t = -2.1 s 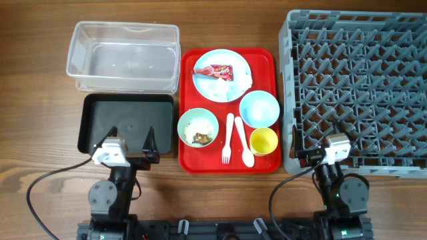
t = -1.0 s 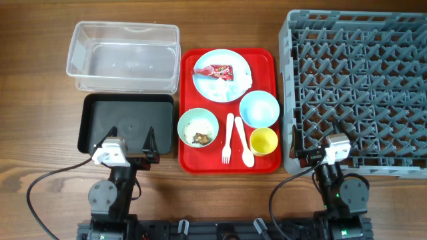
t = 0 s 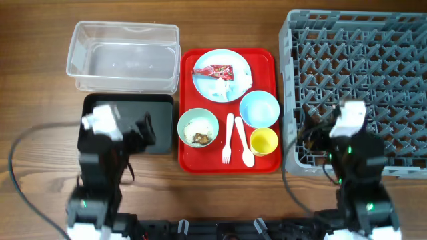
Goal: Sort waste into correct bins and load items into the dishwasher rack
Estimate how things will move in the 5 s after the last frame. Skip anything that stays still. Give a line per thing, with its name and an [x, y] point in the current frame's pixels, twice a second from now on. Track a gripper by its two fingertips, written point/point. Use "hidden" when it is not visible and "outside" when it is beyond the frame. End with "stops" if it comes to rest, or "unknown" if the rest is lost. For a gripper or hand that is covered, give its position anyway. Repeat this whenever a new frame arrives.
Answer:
crumpled white napkin: [221, 88] [221, 88] [221, 88] [221, 88] [221, 88] [222, 88] [192, 55] [166, 48] [156, 63] [149, 63] [149, 63]
robot's left gripper: [115, 121]/[148, 114] [127, 125]/[159, 115] [143, 72]/[176, 67] [202, 59]/[230, 63] [215, 83]/[233, 87] [223, 88]/[223, 88] [201, 52]/[201, 52] [145, 38]/[166, 35] [180, 46]/[208, 39] [206, 77]/[233, 62] [207, 78]/[230, 62]
robot's right gripper: [303, 109]/[341, 108] [297, 101]/[335, 101] stops

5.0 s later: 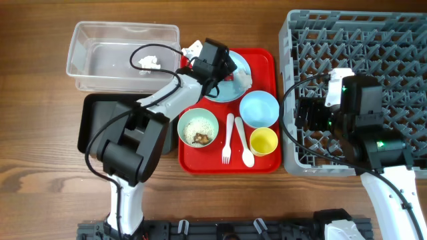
red snack wrapper: [216, 72] [218, 71] [219, 71] [220, 72] [220, 75] [206, 59] [155, 62] [147, 73] [144, 73] [144, 73] hidden
robot's left gripper: [207, 78]/[230, 62] [205, 70]/[216, 60] [207, 68]/[214, 62] [208, 68]/[211, 66] [208, 70]/[208, 70] [188, 45]/[188, 45] [130, 49]/[147, 37] [193, 51]/[219, 45] [229, 68]/[254, 69] [236, 80]/[246, 81] [226, 75]/[226, 75]

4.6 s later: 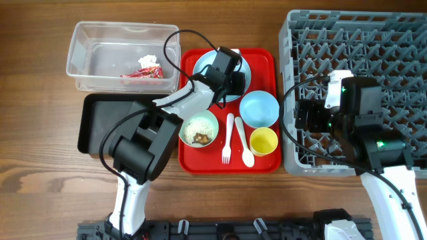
crumpled white napkin: hidden [189, 47] hidden [169, 69] [169, 69] [169, 69] [169, 69] [169, 69] hidden [169, 69] [169, 69]
green bowl: [198, 127] [198, 127] [198, 127] [198, 127] [198, 127] [198, 127] [197, 126] [196, 124] [175, 114] [154, 114] [144, 113]
brown food scrap: [201, 139] [201, 139] [201, 139] [201, 139] [201, 139] [200, 138] [199, 135] [196, 132] [176, 121] [151, 121] [133, 130]
white rice: [198, 130] [198, 130] [198, 130] [198, 130] [198, 130] [198, 130] [197, 128] [195, 127] [175, 116] [149, 118] [137, 128]
robot's left gripper: [239, 82]/[242, 82] [209, 62]/[210, 62] [146, 49]/[147, 48] [133, 56]/[154, 46] [173, 74]/[201, 68] [209, 116]/[236, 115] [219, 125]/[222, 125] [216, 125]/[216, 125] [197, 109]/[197, 109] [165, 104]/[165, 104] [144, 108]/[144, 108]

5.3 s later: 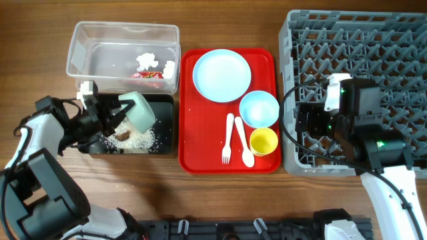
green bowl: [138, 111] [138, 111] [138, 108] [142, 106] [182, 102] [207, 117] stops
white rice: [131, 135] [131, 135] [131, 133] [130, 132] [130, 131] stops
yellow cup: [264, 141] [264, 141] [264, 141] [264, 141] [264, 141] [264, 141] [264, 141] [264, 141] [263, 145] [251, 122] [246, 87]
robot's left gripper: [134, 102]/[134, 102] [133, 102]/[133, 102] [131, 99]/[131, 99] [135, 99]/[135, 99] [200, 99]/[200, 99] [224, 121]/[225, 121] [213, 119]/[231, 124] [238, 112]/[256, 117] [251, 139]/[263, 144] [241, 134]/[241, 134] [226, 67]/[226, 67]
robot's right gripper: [297, 110]/[334, 109] [297, 110]/[334, 110] [297, 110]/[334, 110] [297, 111]/[334, 110] [297, 111]/[334, 110] [297, 111]/[334, 110] [297, 111]/[334, 110] [304, 106]/[342, 110] [306, 110]/[343, 116] [305, 112]/[343, 117] [266, 97]/[294, 95]

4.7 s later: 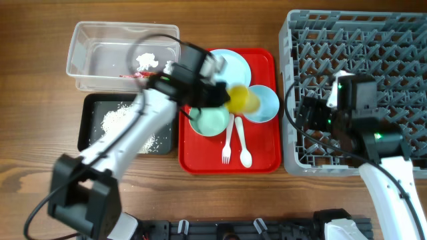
yellow cup: [242, 100] [249, 76] [249, 73] stops
robot's left gripper: [229, 96]/[229, 96] [235, 75]/[235, 75] [239, 79]/[239, 79] [236, 79]/[236, 79] [235, 79]/[235, 79] [235, 79]/[235, 79] [235, 77]/[235, 77] [235, 77]/[235, 77] [235, 77]/[235, 77] [234, 77]/[235, 75] [232, 77]/[236, 72]
robot's right gripper: [297, 104]/[333, 109] [250, 97]/[270, 89] [244, 89]/[252, 69] [245, 93]/[249, 73] [245, 91]/[249, 74] [245, 90]/[249, 73] [245, 86]/[248, 68] stops

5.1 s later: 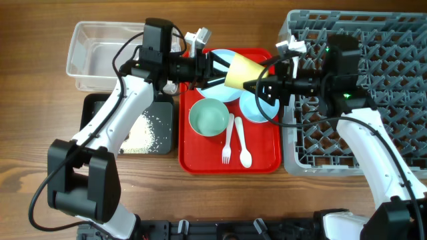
yellow cup: [246, 73] [304, 64] [382, 79] [422, 119] [425, 131] [422, 134] stops
light blue bowl: [259, 104] [259, 104] [259, 104] [259, 104] [259, 104] [259, 104] [259, 104] [259, 104] [256, 107] [248, 110] [244, 108]
robot's left gripper: [230, 77]/[236, 71] [185, 91]/[200, 83] [154, 87]/[174, 79] [153, 88]/[173, 80] [152, 90]/[172, 82] [151, 90]/[173, 81] [146, 99]/[172, 89] stops
robot's right gripper: [245, 84]/[250, 70] [269, 79]/[286, 76] [385, 77]/[408, 92] outside outside [423, 104]/outside [307, 58]/[337, 62] [252, 79]/[280, 74] [251, 102]/[273, 99] [260, 105]/[266, 105] [262, 106]/[262, 106]

